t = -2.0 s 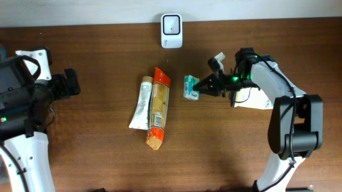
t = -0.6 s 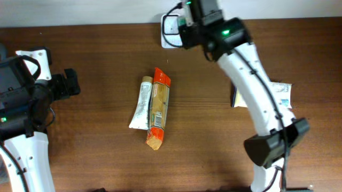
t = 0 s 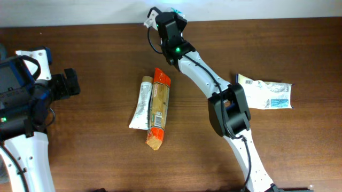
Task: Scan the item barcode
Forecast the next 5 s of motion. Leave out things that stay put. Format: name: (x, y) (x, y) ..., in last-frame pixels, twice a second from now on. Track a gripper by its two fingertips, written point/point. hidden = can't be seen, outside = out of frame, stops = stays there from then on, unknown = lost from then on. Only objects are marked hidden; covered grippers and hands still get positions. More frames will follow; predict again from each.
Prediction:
small teal tissue pack: (176, 14) (175, 18) (193, 55) (210, 93) (228, 111) (228, 111) hidden hidden (228, 111) stops
orange spaghetti packet: (158, 108) (158, 108) (158, 108) (158, 108) (158, 108) (158, 108) (158, 108) (164, 113) (172, 115) stops
robot's right gripper: (175, 15)/(175, 15) (176, 20)/(176, 20) (178, 28)/(178, 27) (207, 84)/(208, 84) (223, 102)/(247, 103) (165, 92)/(180, 90) (151, 108)/(166, 107) (164, 111)/(165, 111) (167, 116)/(180, 111) (172, 107)/(189, 104) (170, 114)/(170, 114)

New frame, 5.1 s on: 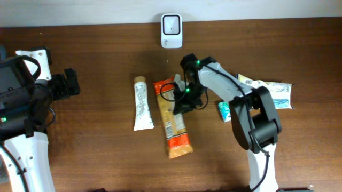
orange spaghetti packet: (173, 118) (181, 117) (185, 116) (188, 107) (189, 54) (179, 38) (168, 22) (160, 14) (160, 19) (161, 17) (173, 26)
robot's right gripper: (175, 114)/(175, 114) (174, 118)/(186, 112) (175, 110)/(187, 106) (181, 101)/(182, 101) (185, 49)/(185, 49) (190, 37)/(191, 38) (159, 20)/(161, 18) (157, 13)/(157, 11) (155, 19)/(156, 18) (159, 20)/(160, 19) (193, 45)/(195, 44)

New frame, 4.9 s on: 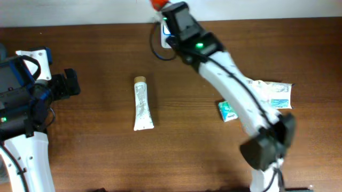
small teal tissue pack: (228, 111) (228, 111) (266, 116) hidden hidden (269, 116) hidden hidden hidden hidden (269, 116)
orange spaghetti packet: (163, 6) (215, 105) (254, 100) stops
white tube with gold cap: (142, 104) (142, 104) (142, 104) (142, 104) (142, 104) (142, 104) (161, 90) (179, 75) (180, 54) (182, 33) (184, 23)
white pouch with blue label: (263, 93) (263, 93) (289, 86) stops
robot's right gripper: (180, 26)/(181, 25) (210, 97)/(212, 97) (248, 92)/(259, 92) (195, 75)/(212, 76) (144, 104)/(154, 102) (140, 111)/(148, 110) (169, 105)/(169, 105) (179, 85)/(179, 85) (189, 62)/(189, 62) (184, 26)/(184, 26) (191, 30)/(191, 30)

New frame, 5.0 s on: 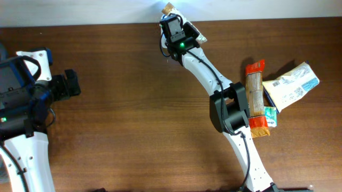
white tube with gold cap: (184, 23) (185, 23) (170, 24) (224, 85) (242, 92) stops
robot's right gripper: (191, 30)/(191, 30) (192, 30)/(192, 29) (186, 41)/(186, 40) (224, 84)/(225, 84) (232, 96)/(246, 95) (227, 70)/(259, 65) (236, 90)/(272, 79) (250, 96)/(287, 88) (252, 107)/(287, 101) (249, 108)/(281, 105) (240, 114)/(269, 111)

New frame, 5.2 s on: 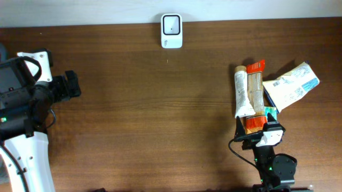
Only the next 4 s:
robot's left gripper: (43, 81)/(76, 75) (43, 81)/(76, 75) (54, 85)/(88, 82) (71, 90)/(105, 91) (81, 115)/(112, 117) (85, 121)/(115, 123) stops

